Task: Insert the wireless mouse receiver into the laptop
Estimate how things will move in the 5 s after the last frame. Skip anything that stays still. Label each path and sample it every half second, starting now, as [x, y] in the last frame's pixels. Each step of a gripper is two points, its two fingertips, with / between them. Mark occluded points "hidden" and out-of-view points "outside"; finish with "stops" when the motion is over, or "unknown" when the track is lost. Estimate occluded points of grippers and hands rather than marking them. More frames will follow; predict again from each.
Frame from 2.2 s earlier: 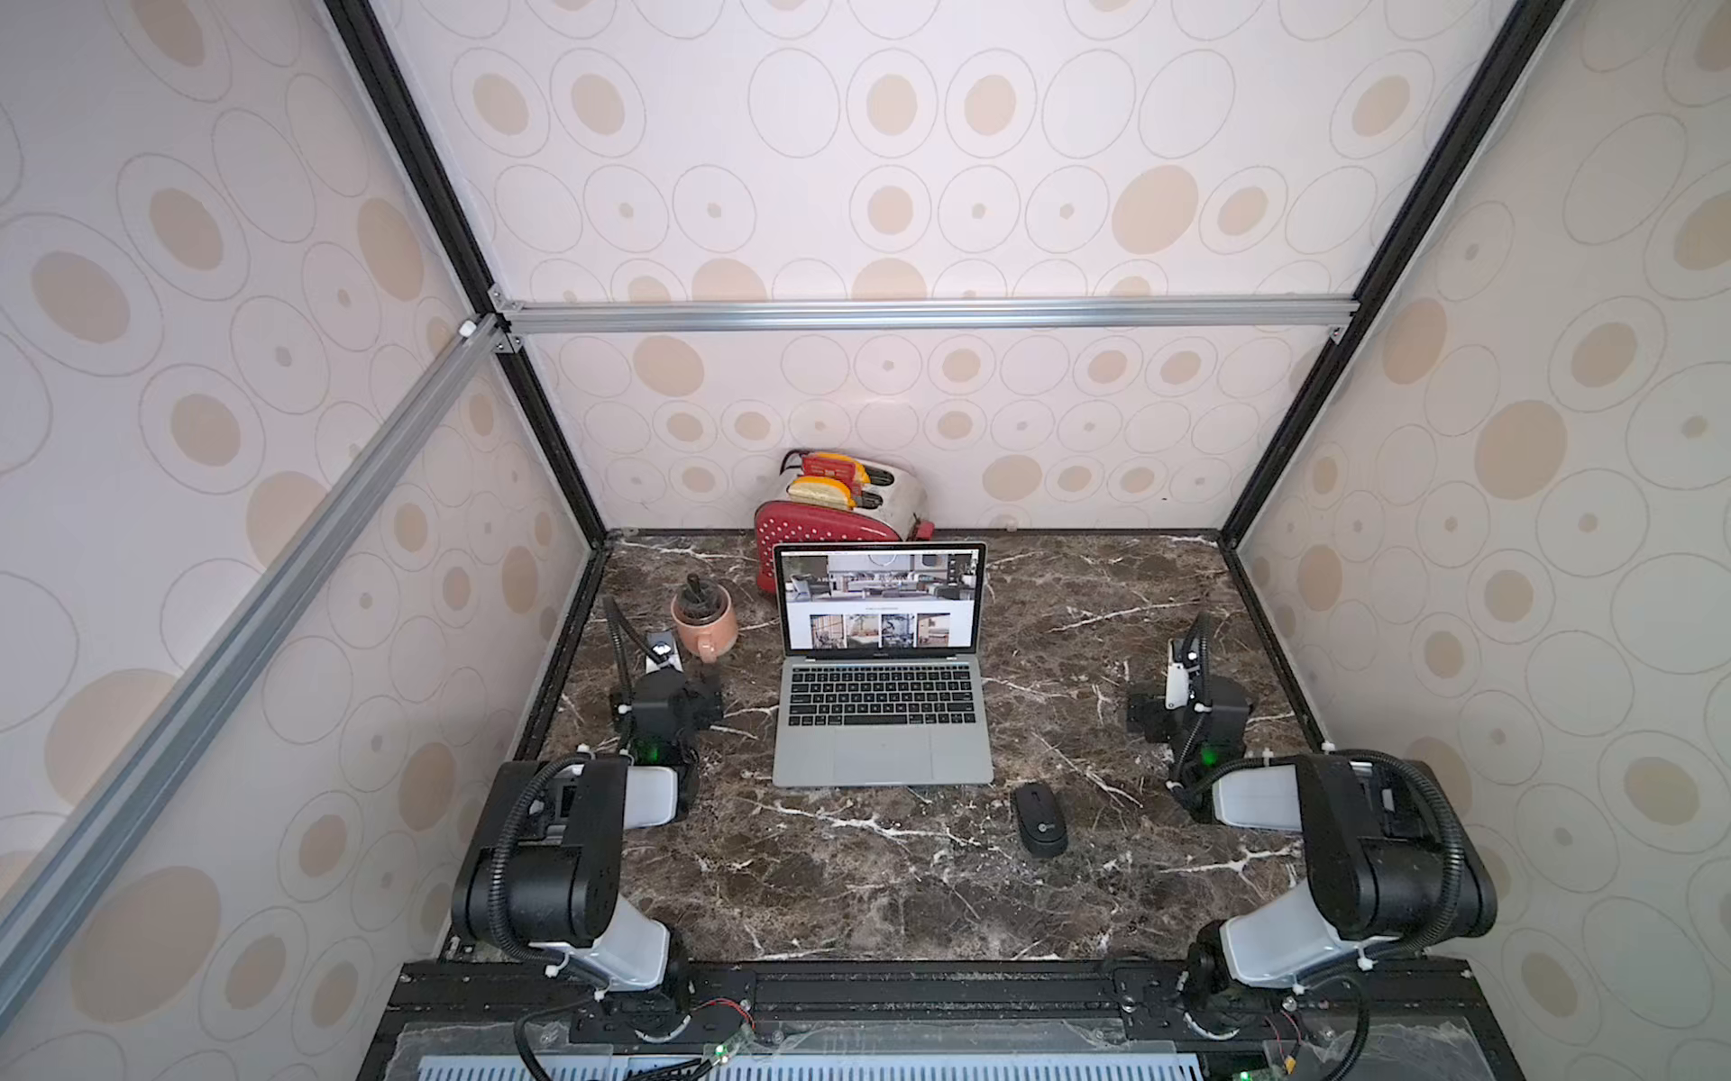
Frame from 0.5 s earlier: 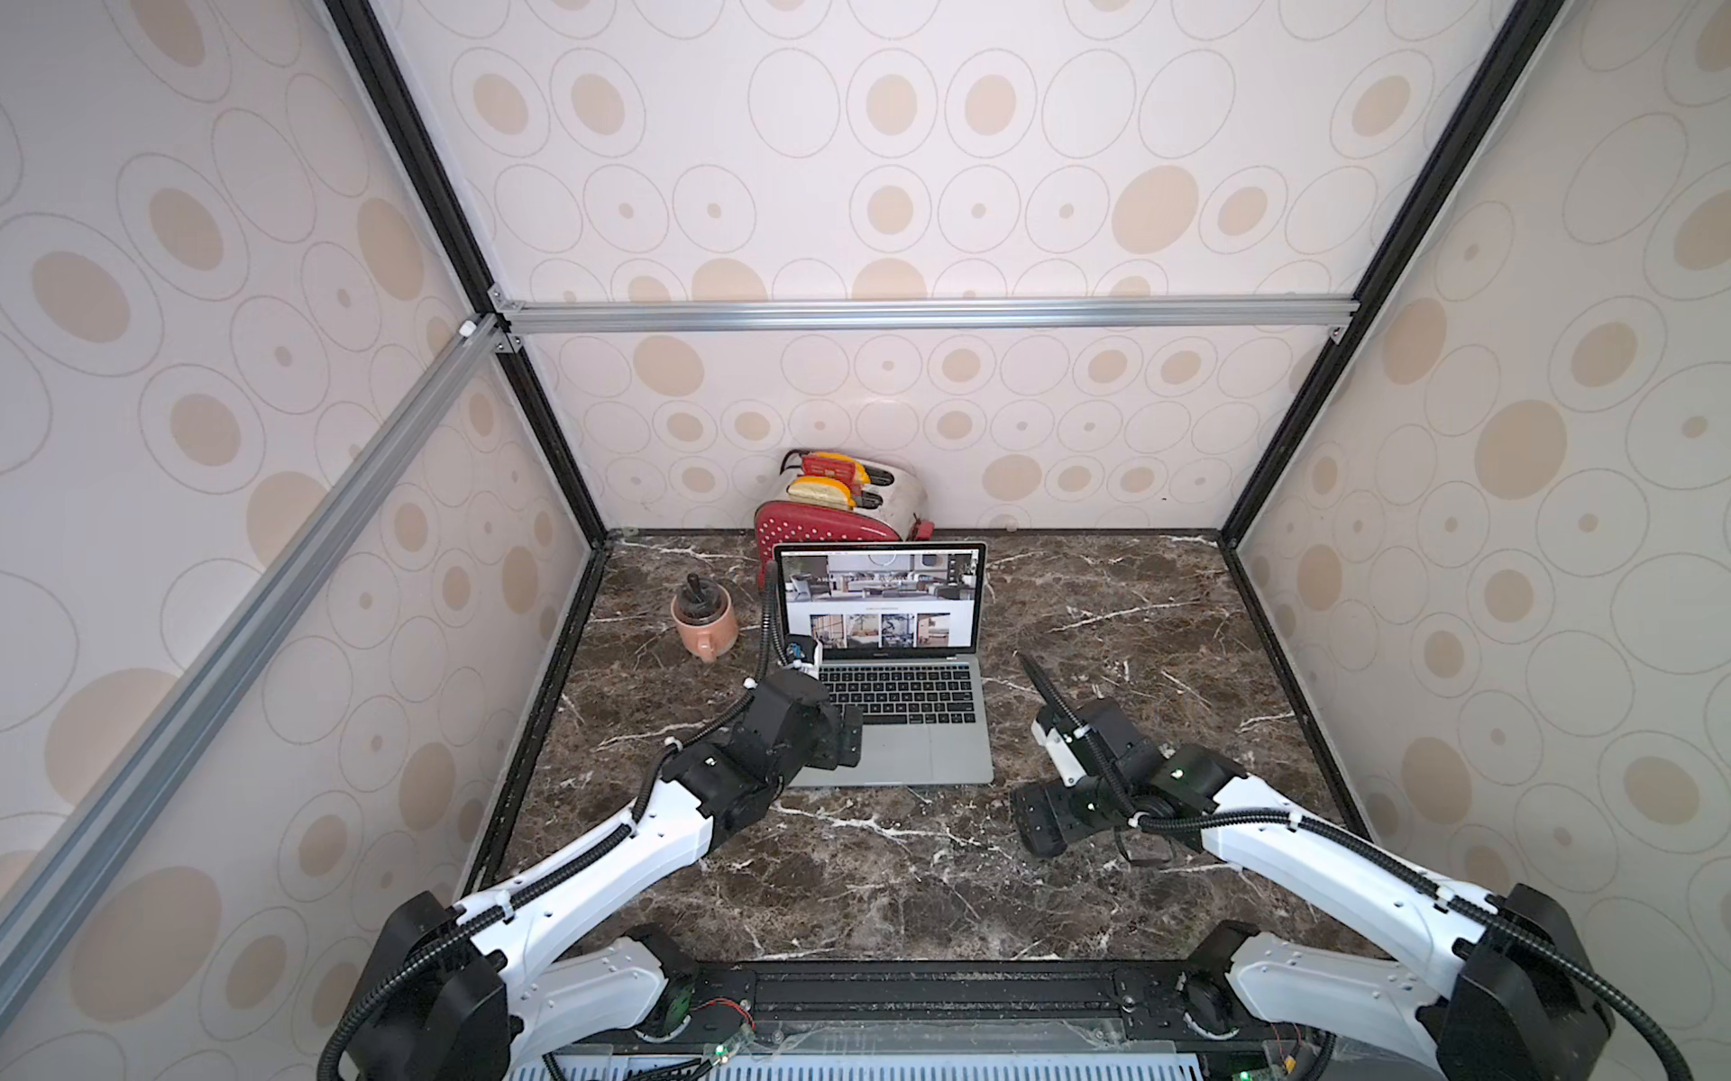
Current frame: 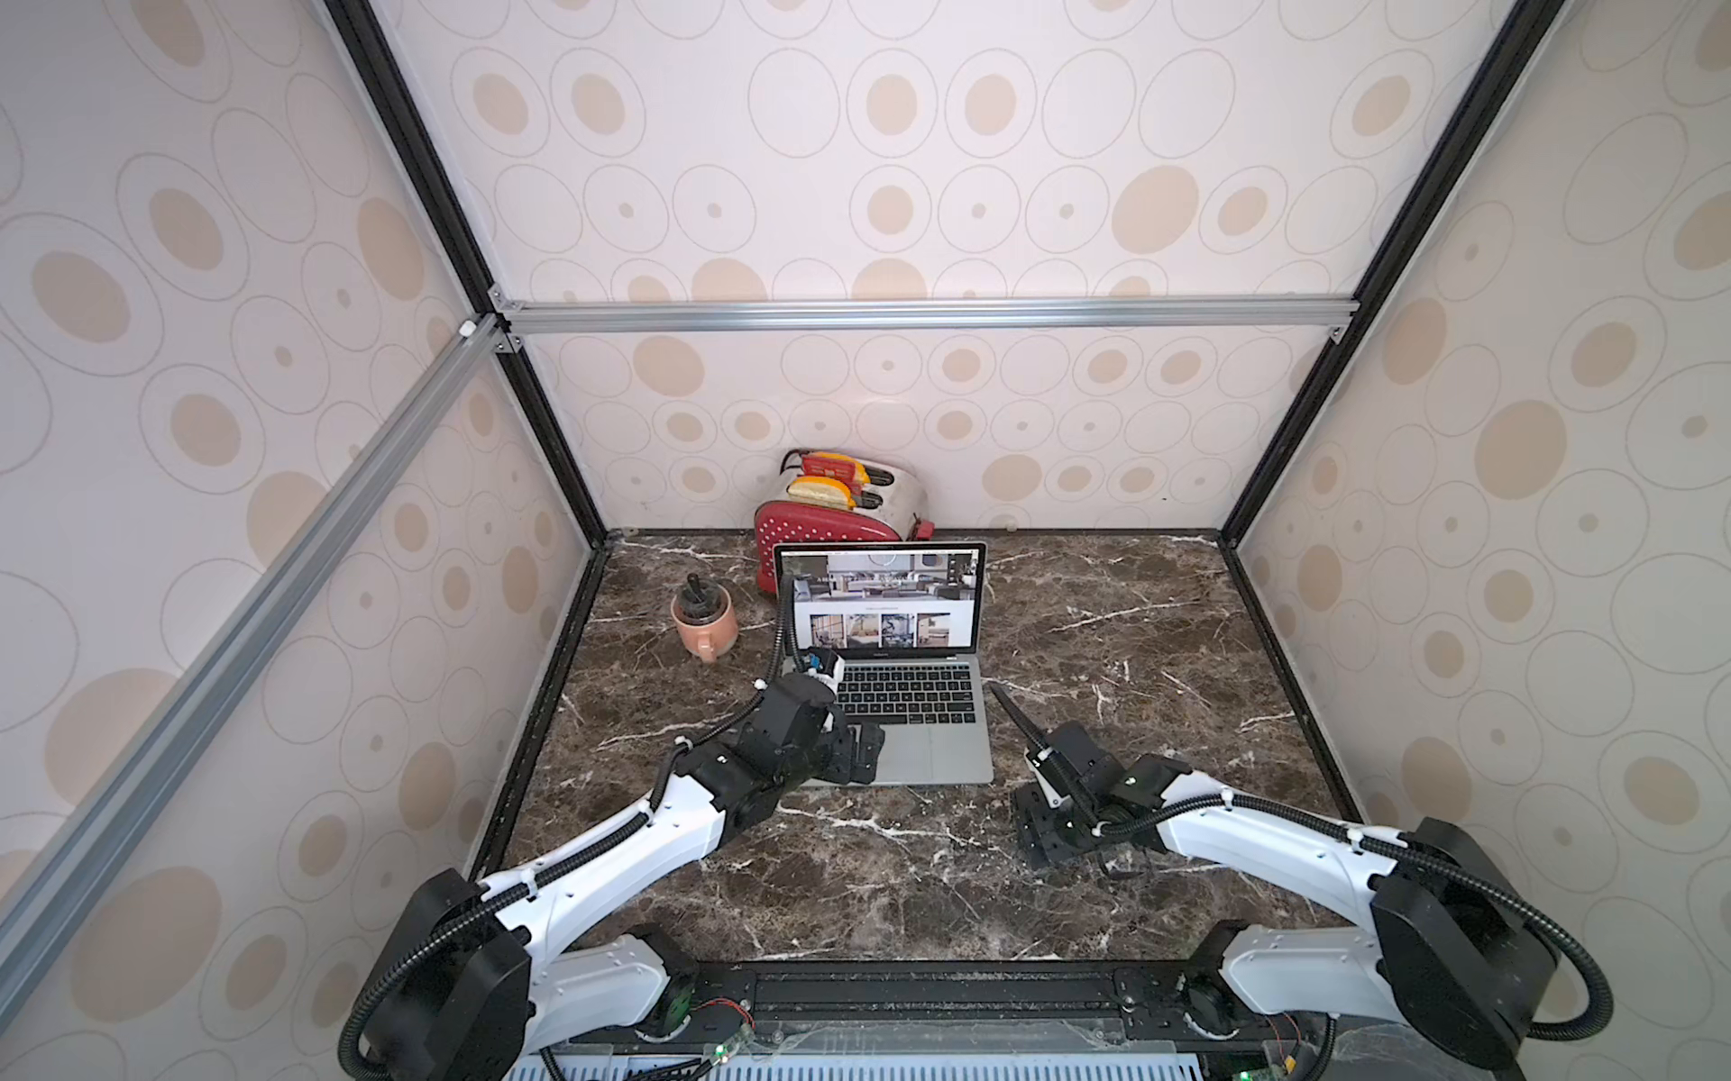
black wireless mouse: [1039, 819] [1027, 813] [1008, 785] [970, 695] [962, 695] [941, 696] [899, 705] [872, 719] [855, 738] [838, 757] [844, 751]
black mouse battery cover: hidden hidden hidden hidden hidden hidden [887, 711] [878, 721] [862, 739] [847, 757] [849, 751]
left gripper: [868, 778]/[882, 735] [883, 778]/[898, 740] [907, 766]/[920, 734] [955, 713]/[955, 693] [965, 697]/[963, 673] [943, 691]/[944, 666] [895, 713]/[903, 684] [865, 734]/[877, 703] [846, 755]/[859, 722] [828, 776]/[841, 740] [833, 770]/[844, 735]
right gripper: [1025, 843]/[1052, 816] [1016, 833]/[1040, 804] [1001, 802]/[1019, 775] [969, 713]/[973, 694] [960, 711]/[966, 692] [949, 714]/[955, 694] [949, 715]/[955, 693] [929, 729]/[934, 703] [896, 749]/[900, 722] [863, 770]/[865, 740] [840, 763]/[848, 743]

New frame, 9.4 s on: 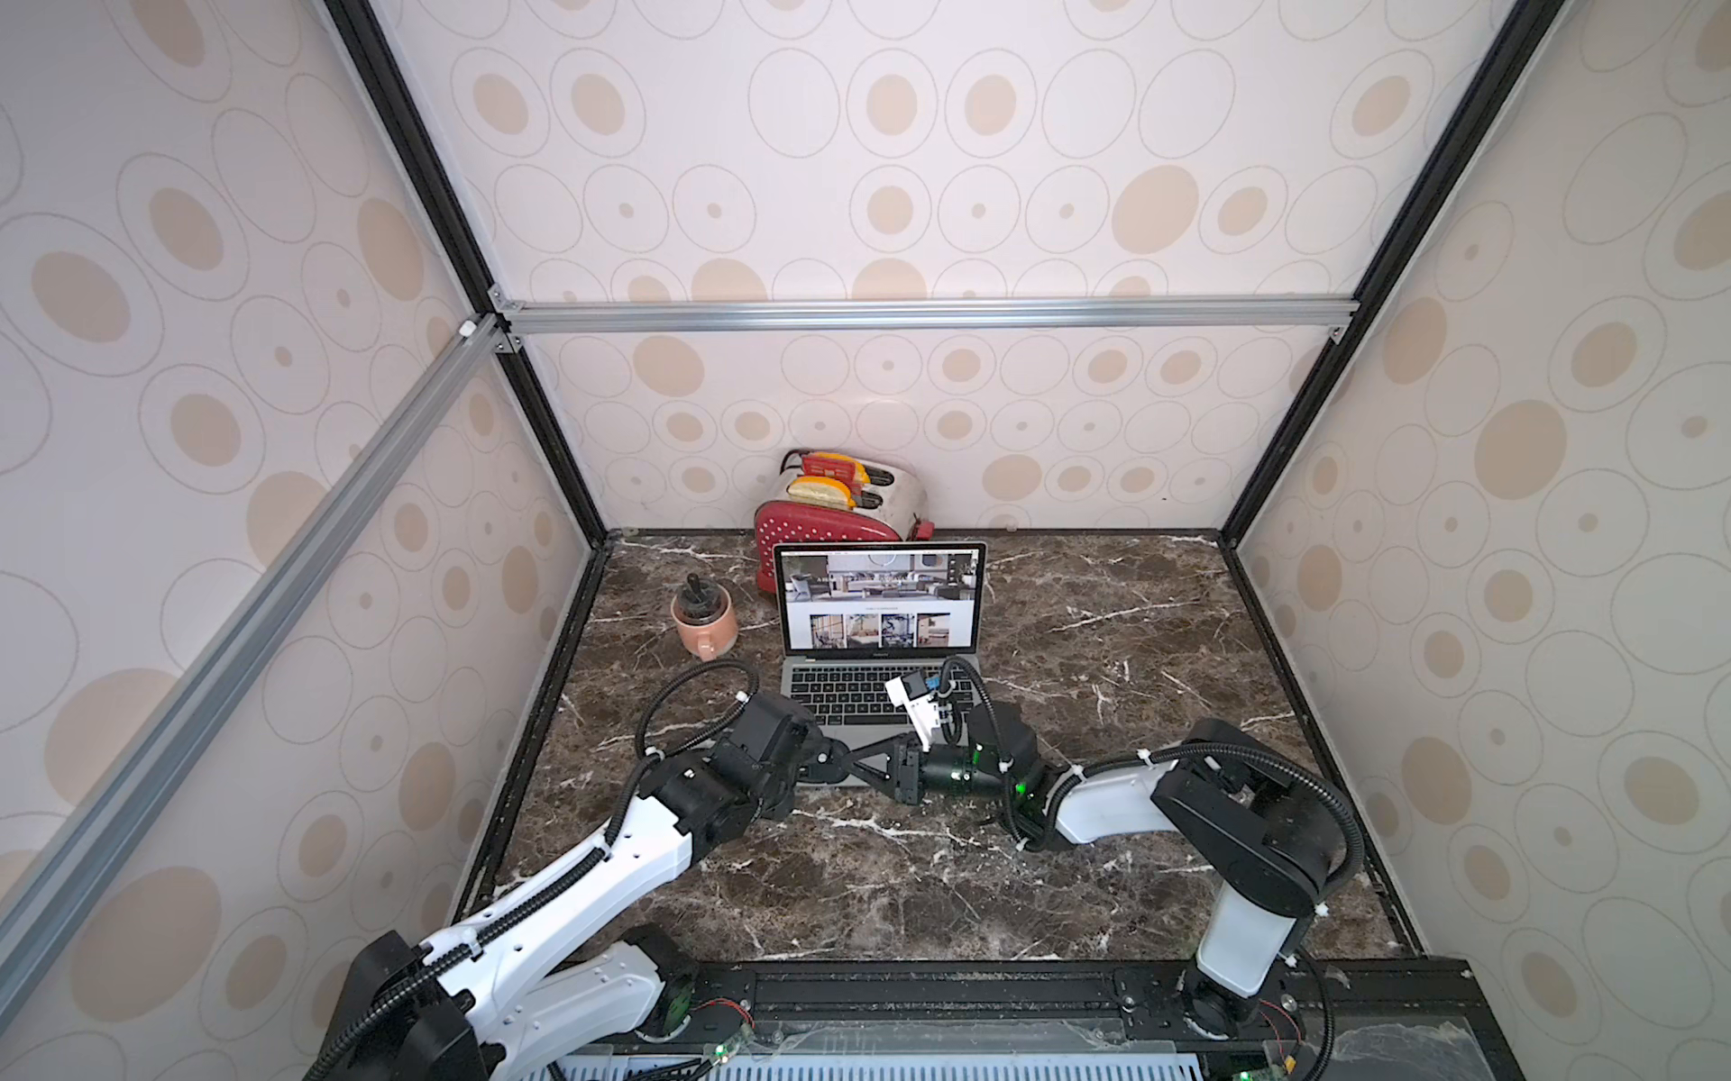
black wireless mouse: [822, 759] [818, 764] [813, 768] [809, 773] [811, 777] [811, 778] [816, 772] [838, 742] [860, 715] [868, 696] [861, 689]
black mouse battery cover: [836, 759] [902, 765] [967, 770] [1033, 776] [1056, 776] [1072, 777] [1085, 778] hidden hidden hidden hidden
left gripper: [811, 778]/[825, 743] [809, 783]/[822, 747] [806, 787]/[820, 750] [803, 792]/[817, 754] [806, 796]/[819, 759] [806, 797]/[819, 759] [811, 791]/[823, 753] [838, 761]/[841, 723] [858, 733]/[852, 693] [860, 715]/[849, 671] [849, 709]/[838, 664]
right gripper: [847, 765]/[849, 754] [906, 772]/[913, 761] [966, 779]/[977, 768] [1025, 786]/[1041, 776] [1043, 786]/[1062, 776] [1052, 789]/[1076, 778] [1044, 784]/[1072, 771] [976, 747]/[994, 723] [922, 723]/[929, 688] [890, 717]/[893, 673] [872, 709]/[876, 665]

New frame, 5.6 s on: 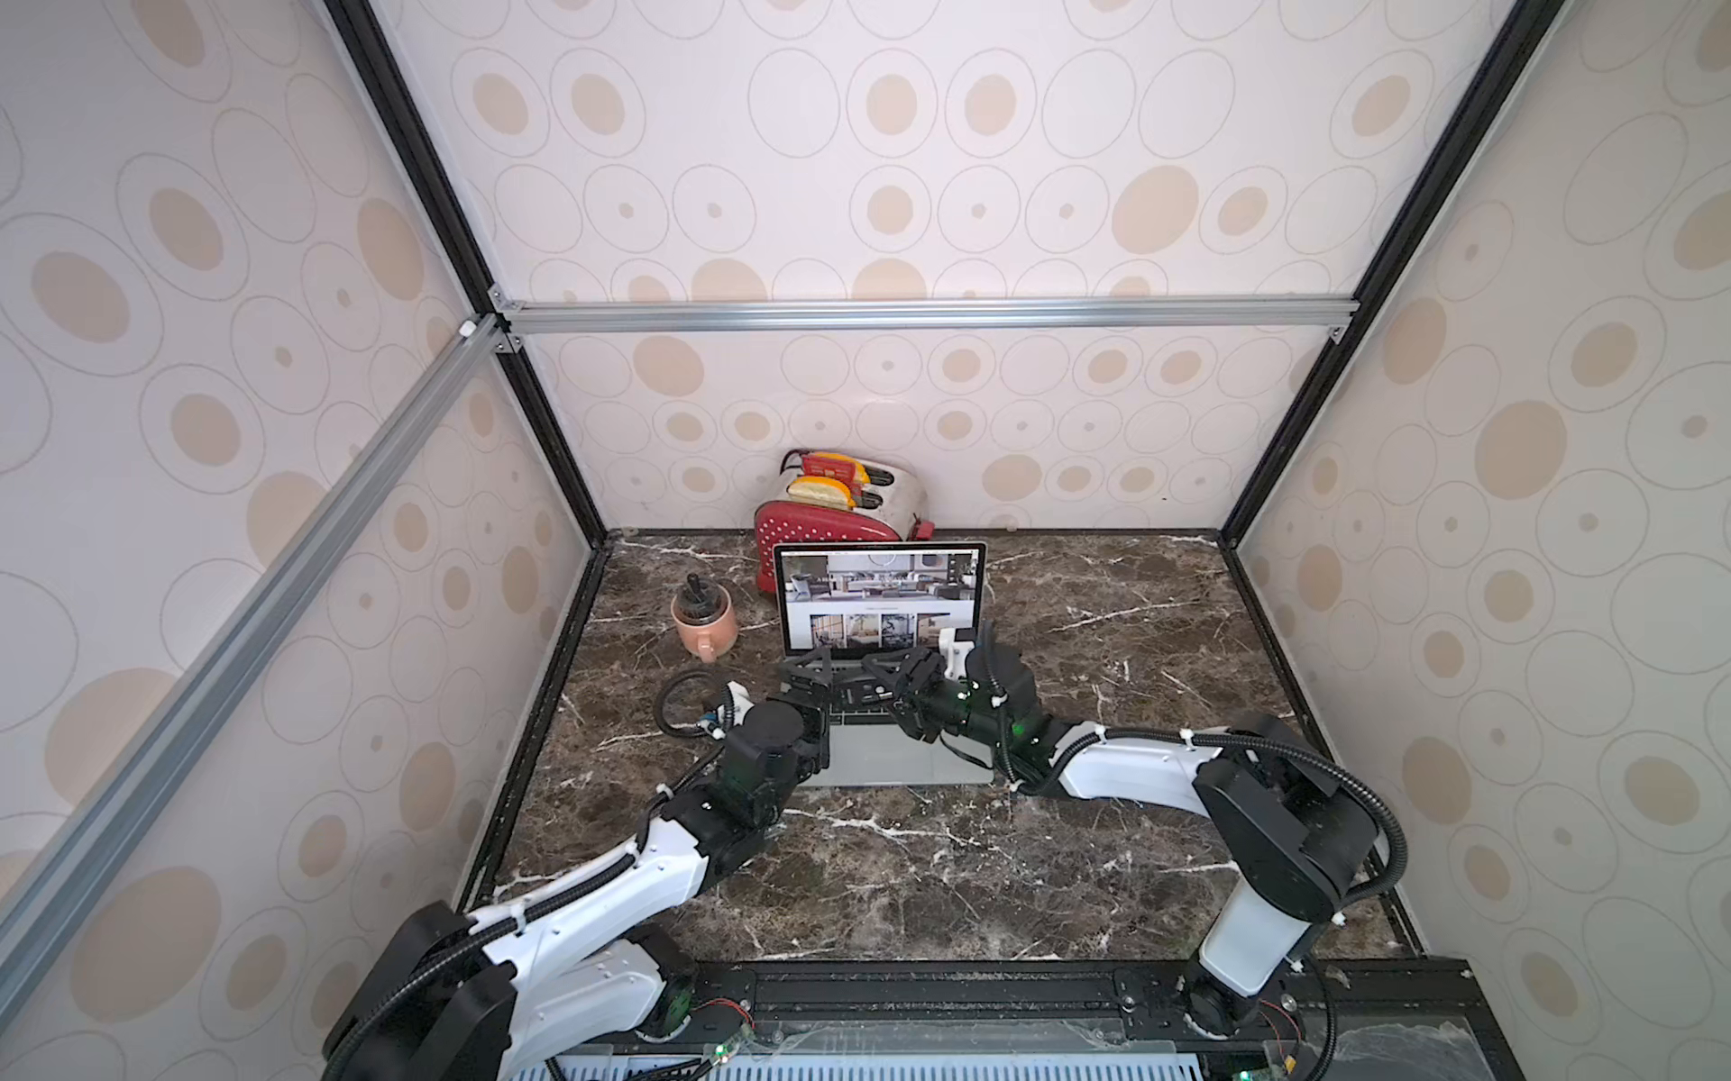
black wireless mouse: [857, 689] [903, 669] [930, 676] [925, 680] [906, 684] [903, 690] [903, 690] [900, 681] [895, 670] [877, 675] [879, 687]
left gripper: [833, 711]/[822, 662] [802, 703]/[810, 657] [876, 705]/[877, 678] [917, 709]/[913, 690] [930, 716]/[921, 697] [929, 723]/[920, 706] [928, 726]/[918, 712] [921, 718]/[910, 701] [912, 705]/[901, 684] [904, 718]/[888, 704] [904, 730]/[890, 720]
right gripper: [868, 703]/[874, 668] [885, 685]/[890, 658] [920, 680]/[921, 653] [919, 678]/[917, 655] [899, 682]/[895, 660] [894, 691]/[889, 666] [895, 693]/[890, 668] [903, 680]/[905, 654] [914, 665]/[925, 635] [904, 677]/[892, 648] [877, 697]/[863, 657]

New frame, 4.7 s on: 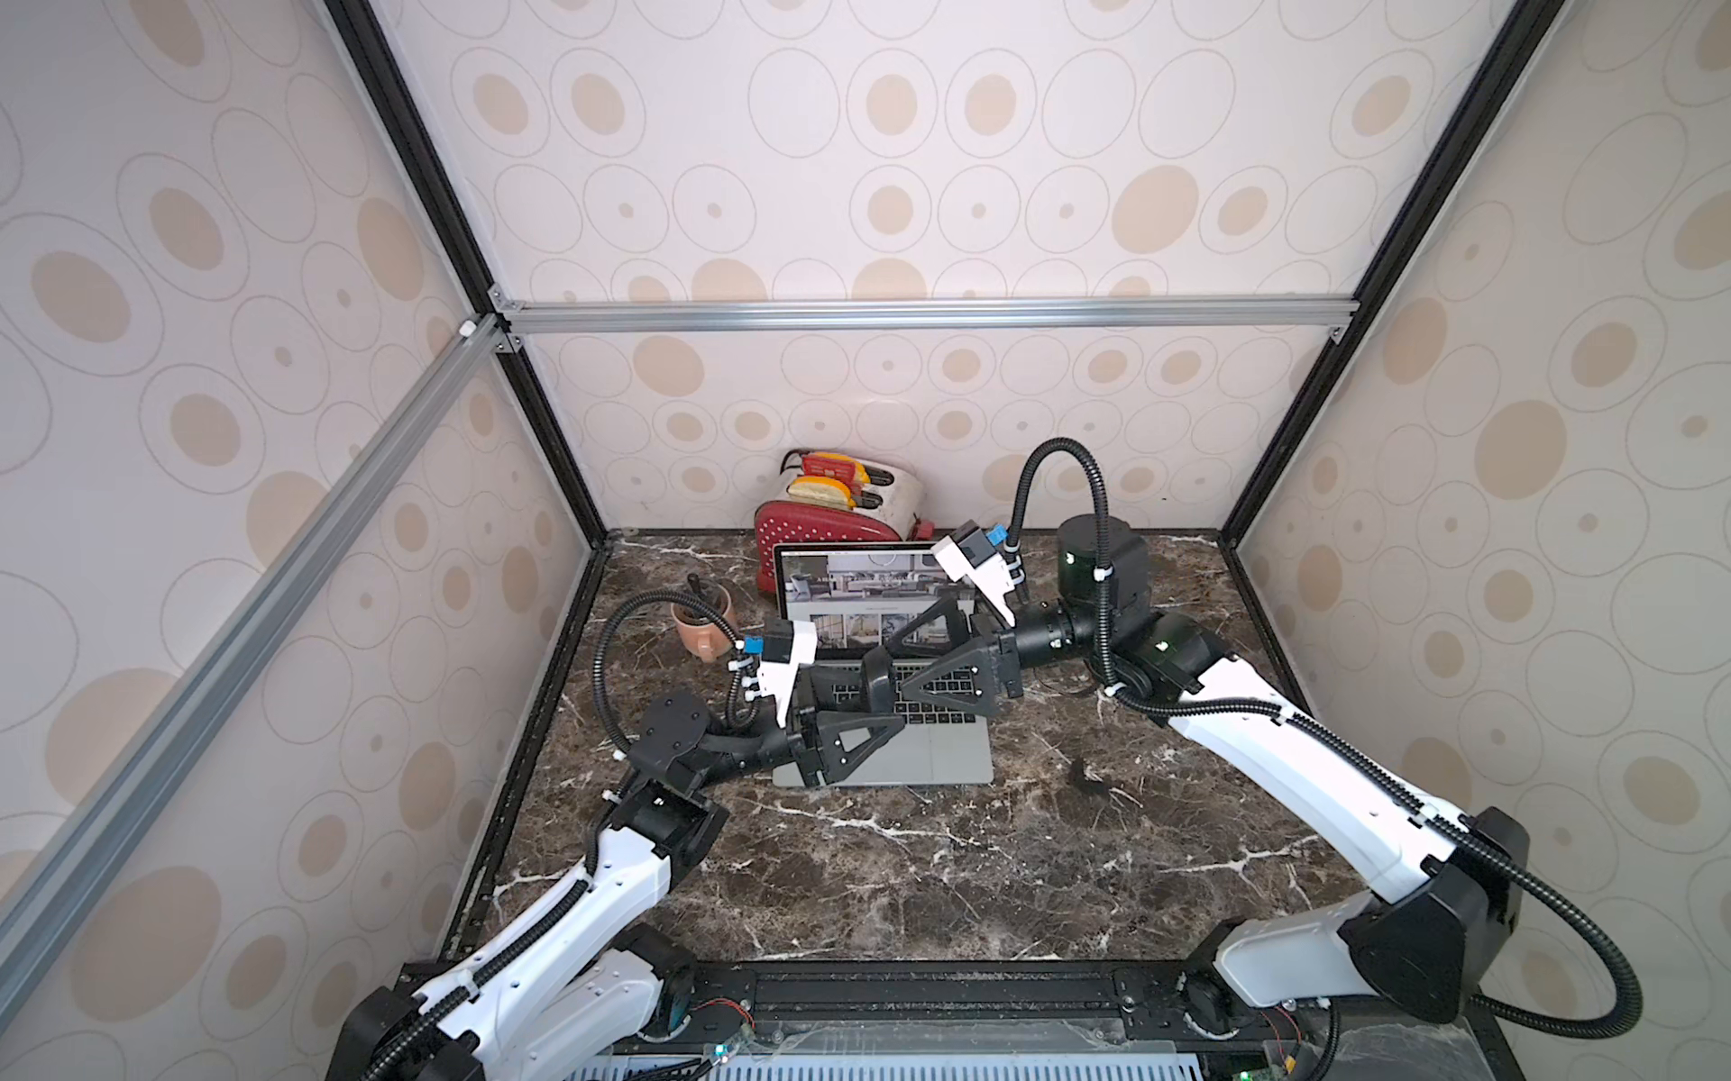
black wireless mouse: [879, 681] [879, 690] [882, 697] [886, 724] [887, 735] [889, 727] [884, 695] [884, 708] stops
right gripper: [895, 689]/[882, 651] [868, 700]/[855, 660] [865, 700]/[855, 665] [869, 710]/[860, 676] [869, 712]/[863, 679] [870, 709]/[863, 672] [928, 711]/[928, 662] [906, 697]/[909, 659] [895, 703]/[893, 665] stops

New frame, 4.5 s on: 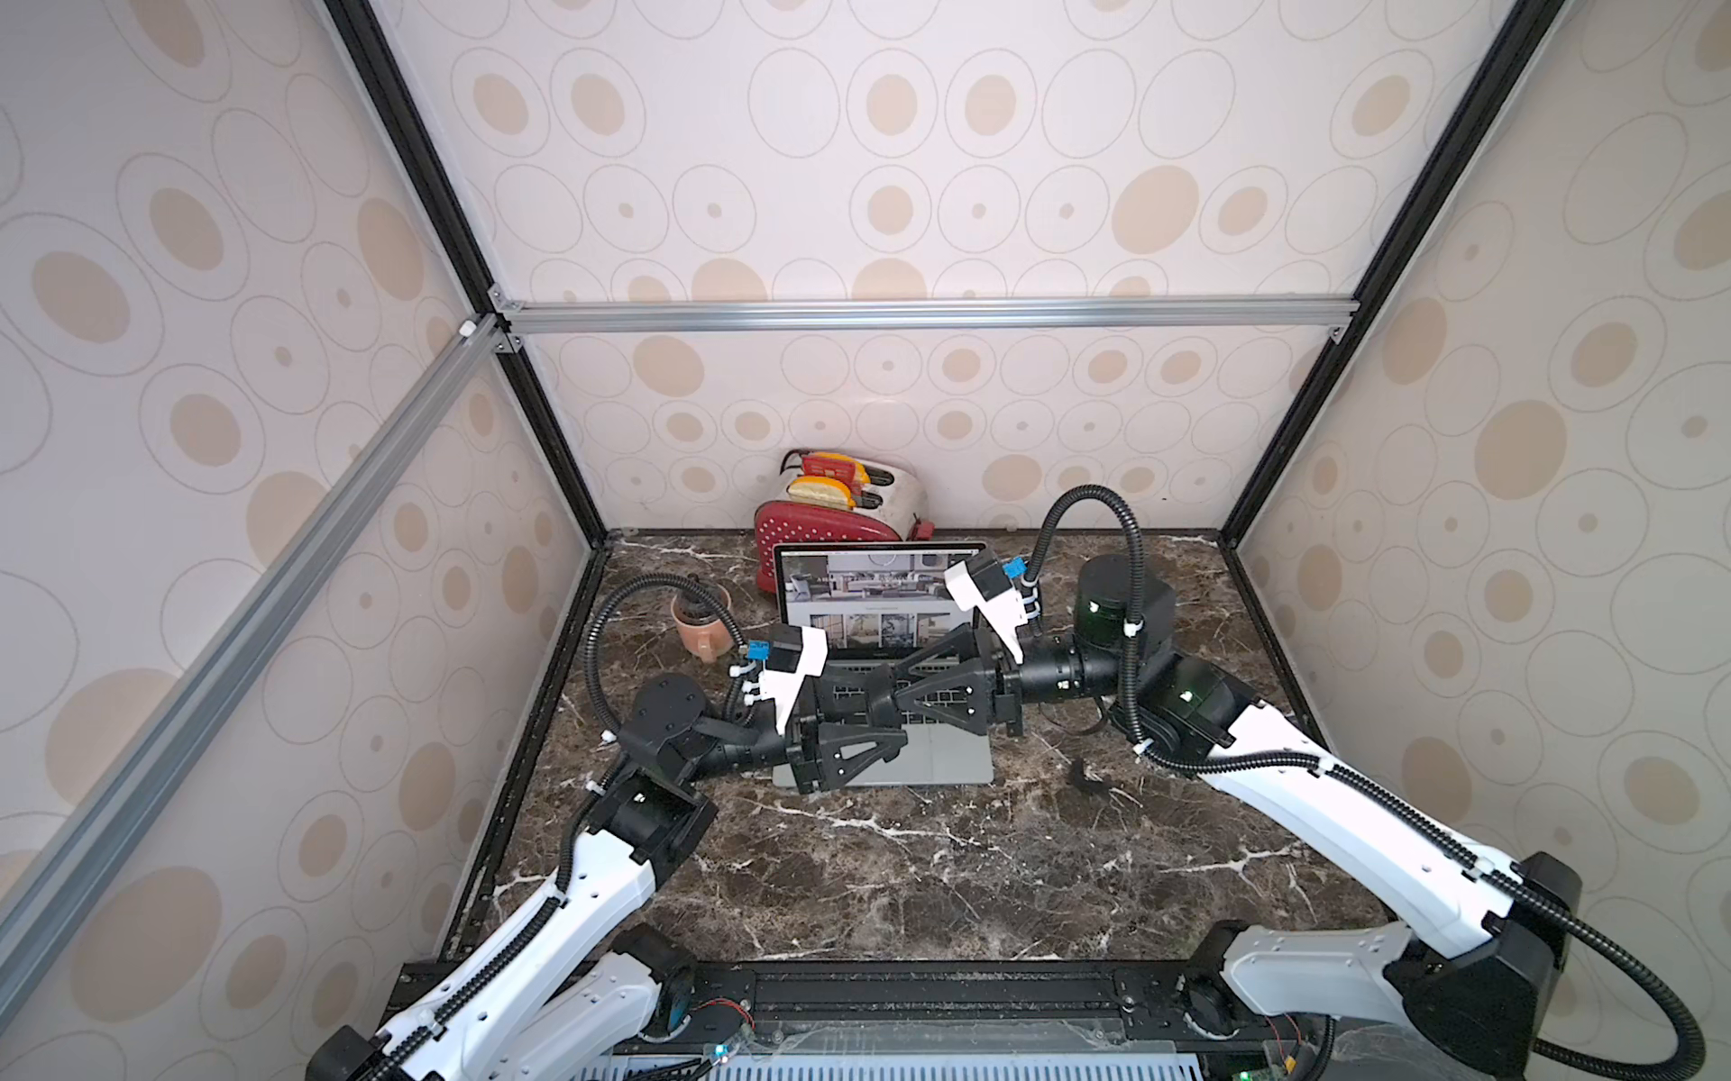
black wireless mouse: [884, 711] [884, 711] [883, 711] [882, 711] [867, 711] [863, 718] [872, 732] [875, 737] stops
left gripper: [906, 740]/[893, 727] [905, 741]/[892, 728] [904, 742]/[891, 729] [903, 743]/[890, 730] [893, 740]/[873, 708] [890, 749]/[868, 700] [896, 769]/[877, 710] [898, 778]/[879, 715] stops
right gripper: [890, 703]/[890, 670] [890, 705]/[890, 678] [890, 708]/[890, 686] [890, 711]/[890, 695] [915, 702]/[917, 688] [923, 697]/[926, 685] [922, 723]/[927, 692] [921, 770]/[927, 704] [893, 772]/[895, 709] stops

